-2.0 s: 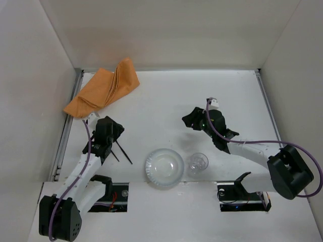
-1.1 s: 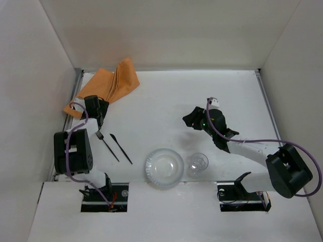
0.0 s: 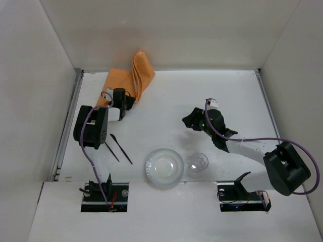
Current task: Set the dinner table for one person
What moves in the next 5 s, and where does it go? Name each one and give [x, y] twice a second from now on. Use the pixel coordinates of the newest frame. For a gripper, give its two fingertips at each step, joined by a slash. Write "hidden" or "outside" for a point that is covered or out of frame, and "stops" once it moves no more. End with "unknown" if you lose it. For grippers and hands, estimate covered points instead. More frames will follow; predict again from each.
orange cloth placemat: [126, 83] [157, 90] [160, 92] [161, 94] [161, 94] [161, 94] [161, 95] [161, 95] [165, 97] [175, 106] [174, 109]
robot's left gripper: [134, 101]/[135, 99] [161, 108]/[162, 106] [157, 104]/[161, 96] [123, 112]/[126, 103] [122, 112]/[124, 106] [125, 116]/[126, 114] [127, 118]/[127, 116] [128, 118]/[128, 116] [129, 119]/[129, 118] [131, 123]/[132, 122] [129, 128]/[129, 126]
robot's right gripper: [183, 119]/[189, 120] [186, 116]/[193, 118] [186, 115]/[195, 118] [185, 116]/[195, 119] [181, 116]/[191, 120] [172, 108]/[179, 115] [165, 106]/[172, 112] [166, 108]/[167, 109] [183, 104]/[184, 105] [209, 126]/[209, 127] [215, 125]/[222, 131]

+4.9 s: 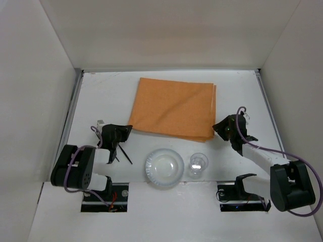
orange cloth placemat: [174, 109] [172, 110] [172, 110] [169, 107] [170, 108] [170, 108] [170, 109] [172, 114] stops
robot's left gripper: [131, 127]/[131, 125] [126, 127]/[129, 122] [124, 132]/[128, 128] [125, 132]/[126, 131] [122, 132]/[126, 129] [125, 136]/[130, 132] [127, 133]/[129, 132] [128, 138]/[129, 137] [123, 140]/[128, 135] [130, 134]/[136, 130] [134, 129]/[139, 125]
robot's right gripper: [214, 126]/[217, 130] [210, 115]/[219, 121] [209, 125]/[212, 127] [208, 119]/[208, 119] [211, 118]/[217, 122] [205, 129]/[212, 134] [206, 130]/[207, 131] [209, 135]/[210, 136] [210, 131]/[217, 135] [203, 151]/[211, 151] [205, 161]/[210, 161]

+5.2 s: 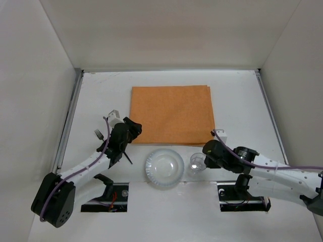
clear drinking glass: [198, 163] [197, 126] [196, 94] [198, 93] [200, 91] stops
white plate: [165, 167] [165, 167] [165, 167] [165, 167] [165, 167] [165, 167] [165, 167] [165, 167] [162, 164] [167, 145] [165, 114]
robot's left gripper: [134, 128]/[140, 125] [134, 126]/[140, 122] [134, 127]/[139, 123] [134, 127]/[140, 123] [134, 127]/[140, 123] [134, 127]/[140, 123] [134, 126]/[141, 122] [134, 125]/[141, 121] [134, 125]/[141, 121] [128, 123]/[135, 118] [128, 124]/[135, 119]
robot's right gripper: [205, 161]/[207, 161] [203, 139]/[203, 139] [208, 92]/[208, 92] [209, 90]/[209, 90] [209, 90]/[212, 91] [213, 85]/[222, 89] [184, 148]/[191, 147] [177, 162]/[184, 162] [174, 162]/[174, 162] [180, 139]/[180, 139] [177, 114]/[177, 114]

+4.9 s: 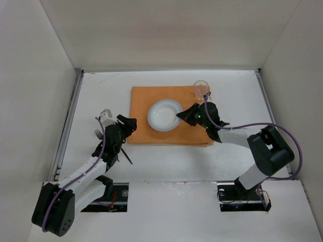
black knife: [121, 148] [121, 148] [121, 148] [121, 148] [121, 148] [121, 148] [121, 148] [126, 143] [150, 127] [188, 114] [192, 114]
robot's left gripper: [128, 123]/[135, 119] [129, 125]/[135, 121] [127, 128]/[133, 124] [119, 137]/[124, 133] [118, 149]/[123, 146] [119, 150]/[125, 147] [122, 151]/[125, 149] [122, 149]/[123, 148] [156, 122]/[159, 121] [191, 115]/[193, 115] [192, 116]/[194, 116]
robot's right gripper: [177, 115]/[177, 115] [176, 113]/[176, 113] [176, 111]/[181, 115] [186, 114]/[191, 116] [191, 118]/[194, 118] [190, 122]/[195, 122] [189, 123]/[194, 123] [193, 120]/[200, 121] [208, 118]/[209, 118] [213, 118]/[217, 120] [213, 118]/[218, 121]

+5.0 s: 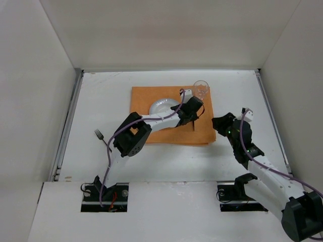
black fork: [106, 145] [106, 145] [106, 145] [106, 145] [107, 144] [110, 140] [125, 128] [143, 116] stops
robot's left gripper: [192, 116]/[194, 116] [192, 117]/[195, 116] [185, 113]/[190, 113] [113, 133]/[118, 129] [108, 149]/[111, 146] [110, 145]/[111, 144] [125, 124]/[127, 123] [142, 116]/[144, 116] [140, 119]/[144, 119] [136, 116]/[143, 115] [114, 135]/[120, 131]
robot's right gripper: [213, 118]/[218, 121] [213, 118]/[218, 121] [213, 119]/[217, 121] [210, 119]/[213, 121] [203, 123]/[208, 124] [204, 120]/[209, 122] [204, 120]/[209, 122] [204, 121]/[209, 123] [203, 121]/[209, 123] [206, 122]/[208, 122] [208, 119]/[214, 122]

